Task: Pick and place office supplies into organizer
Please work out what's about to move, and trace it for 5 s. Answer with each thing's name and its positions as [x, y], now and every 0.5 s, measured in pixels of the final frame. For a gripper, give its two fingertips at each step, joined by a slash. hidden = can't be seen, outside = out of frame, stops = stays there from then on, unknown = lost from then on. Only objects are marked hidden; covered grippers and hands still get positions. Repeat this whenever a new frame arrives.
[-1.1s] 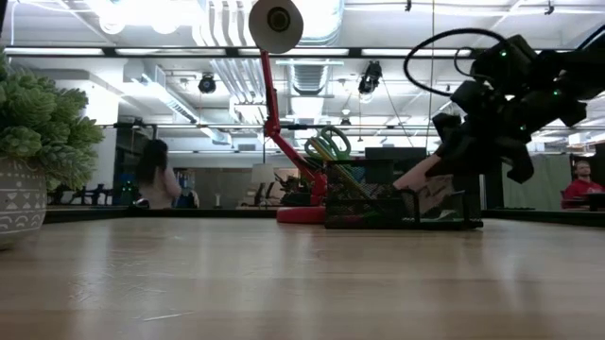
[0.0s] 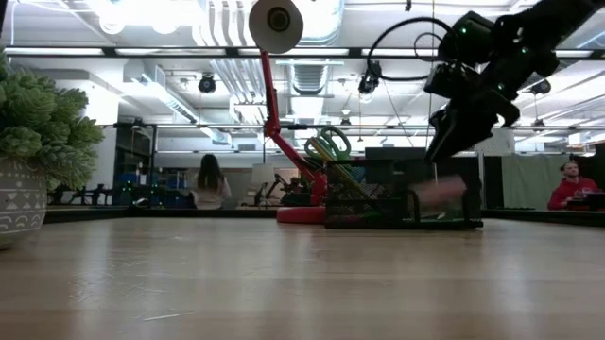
pink stapler: [438, 194] [440, 203] [443, 212] stops
robot's left gripper: outside outside outside [213, 32]/[213, 31] [171, 62]/[171, 62] [157, 85]/[157, 85] [158, 86]/[158, 86] [157, 94]/[157, 94] [150, 93]/[150, 93] [150, 100]/[150, 100] [151, 102]/[151, 102]
robot's right gripper: [431, 164]/[424, 164] [411, 115]/[408, 119] [433, 80]/[431, 85] [436, 98]/[434, 102] [435, 94]/[433, 98] [437, 93]/[435, 96] [463, 83]/[463, 84] [479, 90]/[479, 90] stops

